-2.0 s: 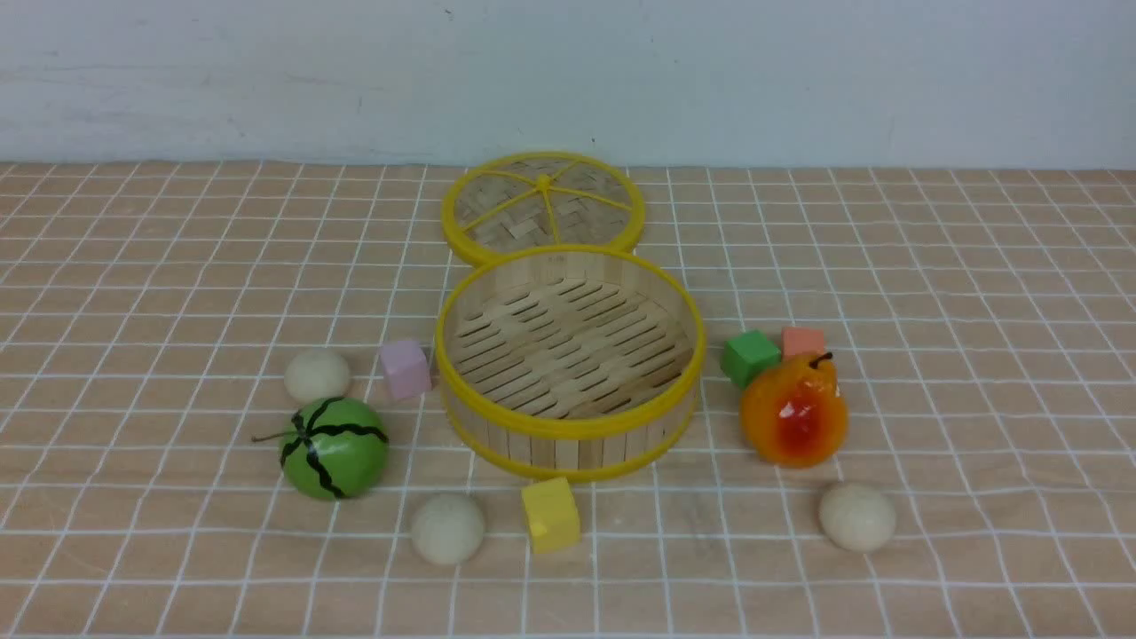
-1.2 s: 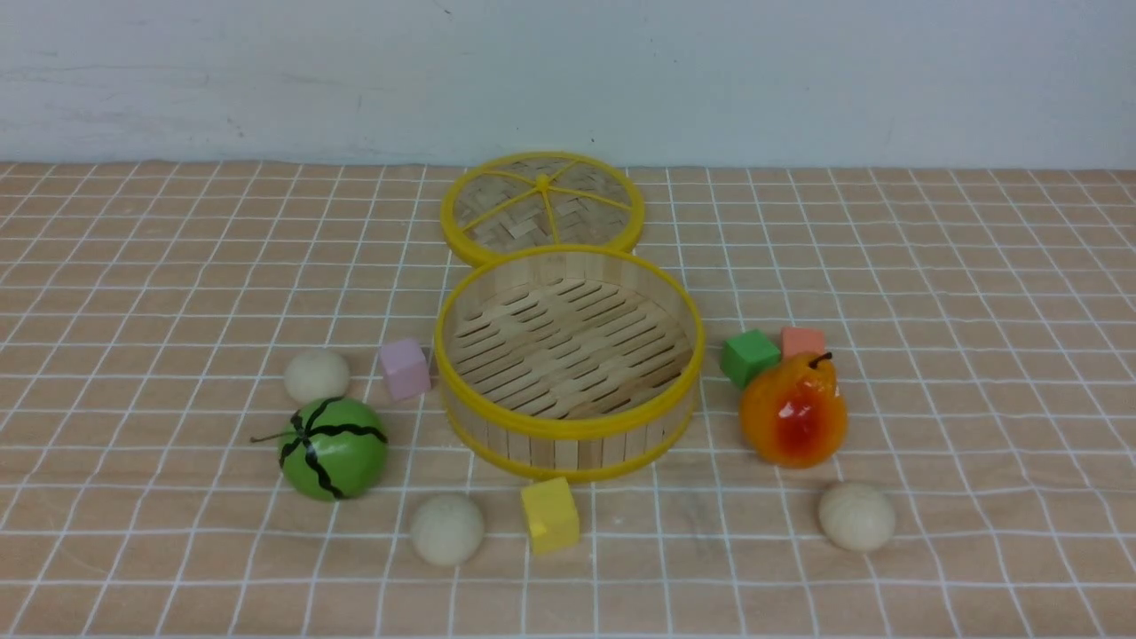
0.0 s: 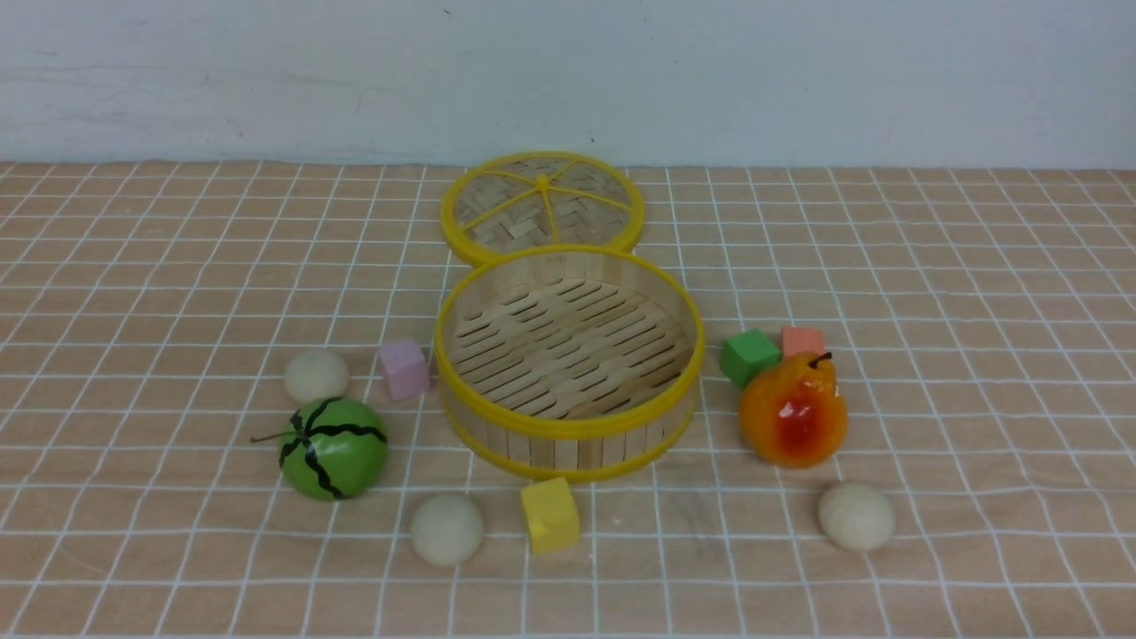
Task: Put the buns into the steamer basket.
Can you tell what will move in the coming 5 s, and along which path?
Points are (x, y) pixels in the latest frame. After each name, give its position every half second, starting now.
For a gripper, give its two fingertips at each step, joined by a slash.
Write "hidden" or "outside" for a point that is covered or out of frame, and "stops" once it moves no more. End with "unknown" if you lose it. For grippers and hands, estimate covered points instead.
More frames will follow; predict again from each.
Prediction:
white bun: (316, 376) (316, 376) (316, 376) (316, 376) (317, 362) (358, 297) (534, 302) (529, 339) stops
robot's left gripper: outside (217, 302)/(241, 292) (277, 334)/(312, 325) (300, 355)/(332, 346) (311, 366)/(324, 362) (349, 233)/(350, 233) (530, 286)/(532, 286) (494, 309)/(532, 301) (318, 226)/(412, 218) (365, 488)/(451, 478) (413, 514)/(494, 525)

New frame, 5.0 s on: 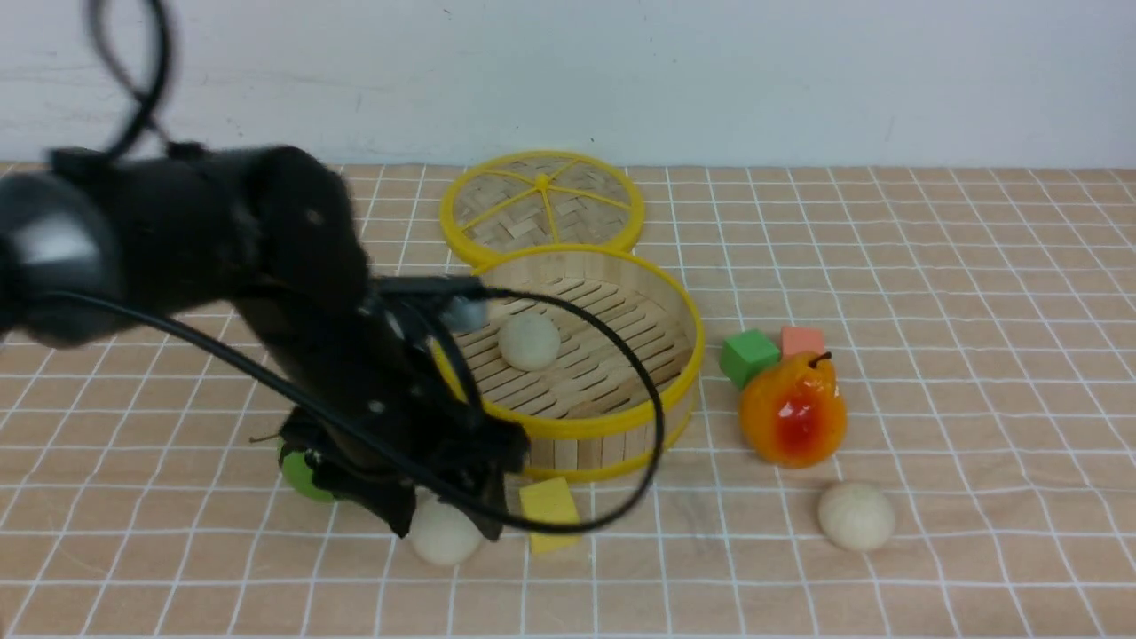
white bun: (447, 529) (447, 529) (447, 529) (447, 529) (447, 529) (447, 535) (453, 506) (541, 314) (590, 338) (591, 367) (593, 364)
robot's left gripper: (413, 514)/(494, 525) (415, 497)/(479, 512) (447, 492)/(464, 495) (418, 491)/(464, 502) (439, 494)/(474, 501) (436, 521)/(469, 528) (454, 508)/(454, 508) (552, 269)/(552, 269) (589, 368)/(596, 368) (552, 256)/(630, 252) outside

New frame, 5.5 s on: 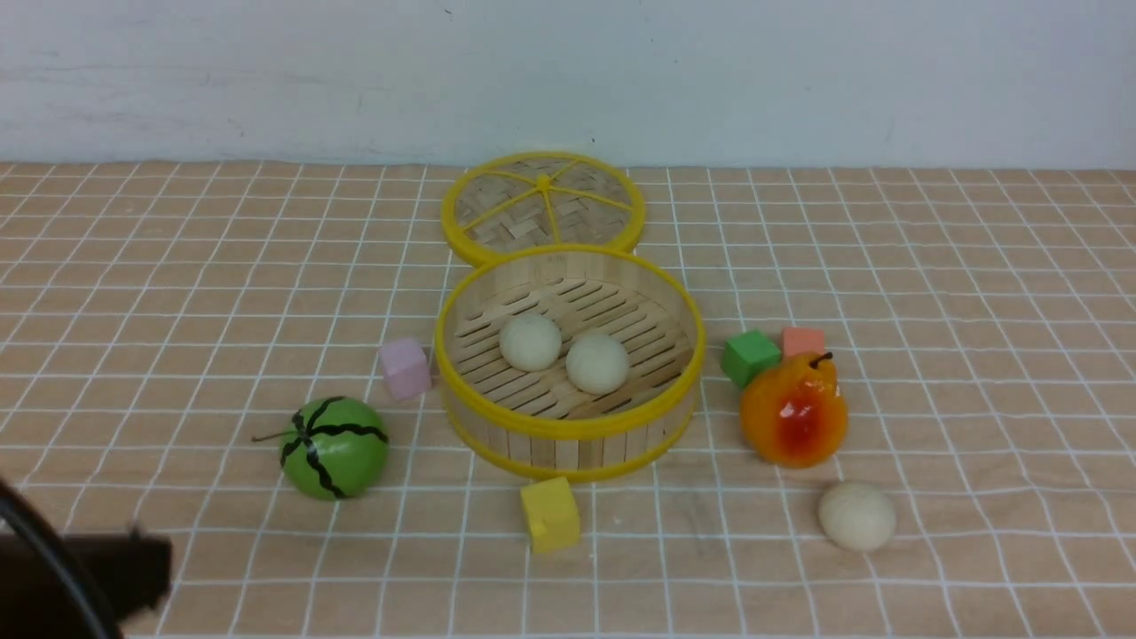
robot's left gripper: (146, 565)/(146, 565) (215, 534)/(215, 534) (215, 545)/(215, 545) outside outside outside stops
robot's right gripper: outside outside outside outside outside outside outside outside outside outside (1084, 317)/(1128, 320)

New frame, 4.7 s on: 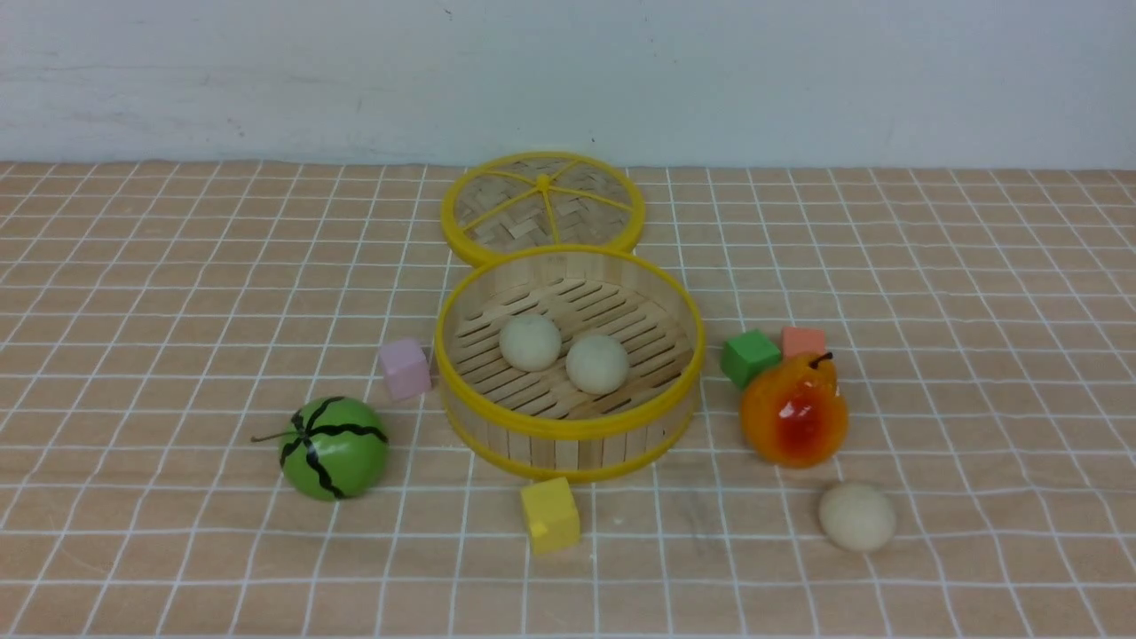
white bun: (857, 515) (857, 515) (857, 515) (857, 516) (844, 488) (766, 347) (637, 236) (614, 291) (606, 301) stops
robot's right gripper: outside (988, 409)/(1029, 409) (863, 450)/(898, 441) (837, 496)/(870, 488) (848, 503)/(853, 502) (768, 271)/(770, 270) (643, 221)/(646, 221) (613, 283)/(633, 282) (728, 134)/(792, 127) outside outside

